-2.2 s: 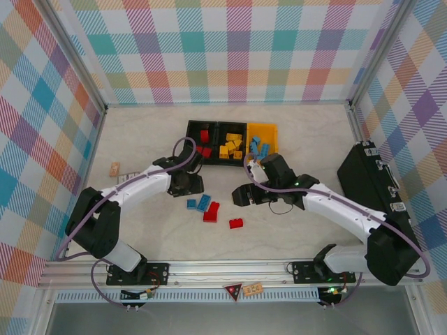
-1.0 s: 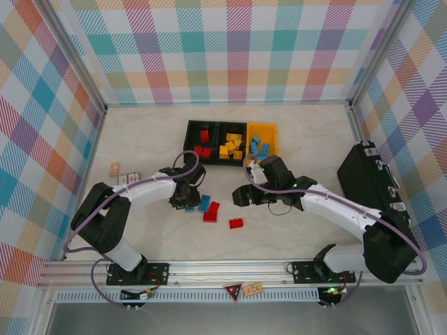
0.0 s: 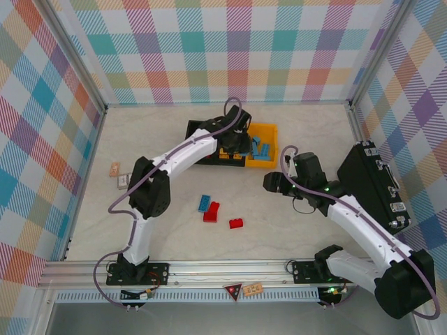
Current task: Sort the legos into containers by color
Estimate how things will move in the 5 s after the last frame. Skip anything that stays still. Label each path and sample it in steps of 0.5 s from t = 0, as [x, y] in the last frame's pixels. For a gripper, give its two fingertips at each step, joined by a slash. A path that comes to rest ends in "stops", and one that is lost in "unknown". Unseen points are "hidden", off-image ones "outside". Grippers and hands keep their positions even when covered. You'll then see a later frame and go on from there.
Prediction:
small blue lego brick: [243, 151] [260, 145] [265, 148] stops
long blue lego brick: [204, 203] [204, 203] [204, 203] [204, 203] [204, 203] [204, 203] [204, 204] [205, 197] [228, 176] [248, 157] [258, 149]
robot's left gripper: [241, 149]/[248, 148] [261, 140]/[267, 140] [259, 143]/[269, 142] [251, 147]/[263, 146] [229, 164]/[241, 164] [205, 186]/[218, 185] [198, 199]/[210, 198] [200, 196]/[207, 196] [227, 169]/[234, 169] [249, 149]/[255, 149] [256, 145]/[264, 145]
robot's right gripper: [266, 181]/[281, 184] [269, 183]/[284, 186] [270, 184]/[286, 187] [270, 186]/[285, 189] [255, 191]/[268, 191] [239, 201]/[252, 200] [237, 202]/[249, 200] [238, 201]/[250, 199] [254, 187]/[268, 188] [267, 185]/[282, 188] [269, 185]/[284, 189]

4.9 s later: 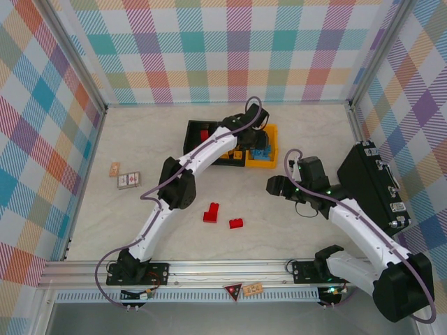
narrow red lego brick: [214, 208] [214, 208] [214, 208] [214, 208] [214, 208] [214, 208] [213, 203] [208, 181] [206, 149] [206, 140] [206, 143]
robot's left gripper: [257, 144]/[264, 144] [255, 144]/[267, 144] [250, 147]/[263, 147] [227, 164]/[241, 165] [206, 191]/[221, 192] [204, 204]/[219, 205] [206, 205]/[214, 205] [205, 180]/[213, 180] [200, 143]/[208, 142] [200, 134]/[208, 133] [198, 138]/[208, 137]
robot's right gripper: [269, 185]/[284, 189] [270, 186]/[285, 190] [269, 188]/[283, 192] [256, 196]/[270, 197] [246, 203]/[259, 202] stops

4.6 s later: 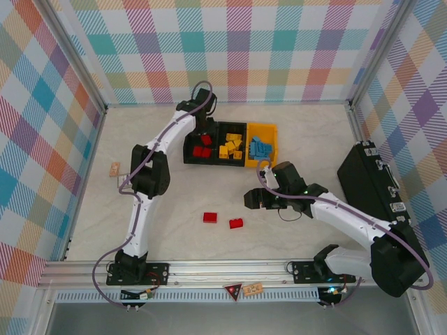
wide red lego brick: [210, 217] [210, 217] [210, 217] [210, 217] [210, 218] [209, 211] [207, 193] hidden hidden hidden [197, 142]
robot's left gripper: [200, 133]/[209, 131] [197, 140]/[207, 139] [199, 165]/[211, 164] [199, 203]/[214, 203] [201, 218]/[218, 218] [204, 217]/[216, 217] [200, 193]/[212, 193] [196, 149]/[207, 148] [197, 136]/[207, 135] [193, 137]/[203, 137] [192, 135]/[205, 134]
robot's right gripper: [245, 202]/[258, 201] [244, 201]/[258, 201] [243, 199]/[256, 197] [240, 207]/[251, 203] [239, 212]/[251, 208] [239, 213]/[251, 209] [239, 209]/[252, 205] [237, 205]/[249, 202] stops

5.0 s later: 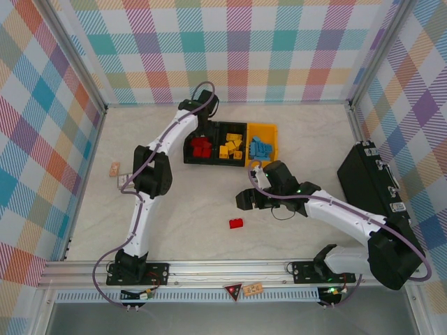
studded red lego brick: [236, 223] [236, 223] [236, 223] [236, 220] hidden hidden hidden hidden hidden [207, 141] [207, 141]
robot's left gripper: [191, 135]/[205, 134] [188, 152]/[203, 150] [175, 204]/[190, 200] [177, 212]/[191, 207] [176, 212]/[190, 206] [176, 212]/[189, 205] [176, 215]/[189, 208] [175, 217]/[188, 209] [175, 212]/[188, 204] [170, 180]/[192, 170] [139, 160]/[163, 151]
robot's right gripper: [236, 202]/[250, 200] [237, 211]/[252, 206] [227, 222]/[245, 218] [230, 224]/[241, 222] [213, 187]/[224, 184] [204, 154]/[215, 151] [201, 143]/[212, 138] [201, 140]/[215, 134] [206, 142]/[221, 136] [222, 156]/[244, 148] [277, 158]/[304, 156]

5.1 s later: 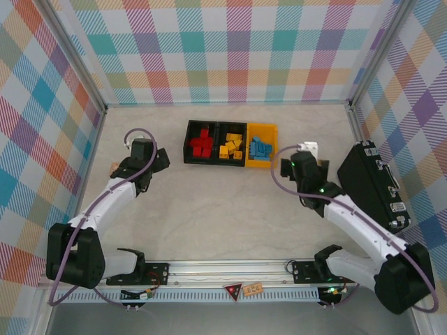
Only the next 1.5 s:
robot's left gripper: [134, 164]/[159, 155] [129, 173]/[153, 166] [136, 170]/[160, 166] [137, 167]/[161, 163]
robot's right gripper: [289, 160]/[316, 161] [306, 170]/[332, 173] [299, 161]/[323, 162] [297, 161]/[320, 162]

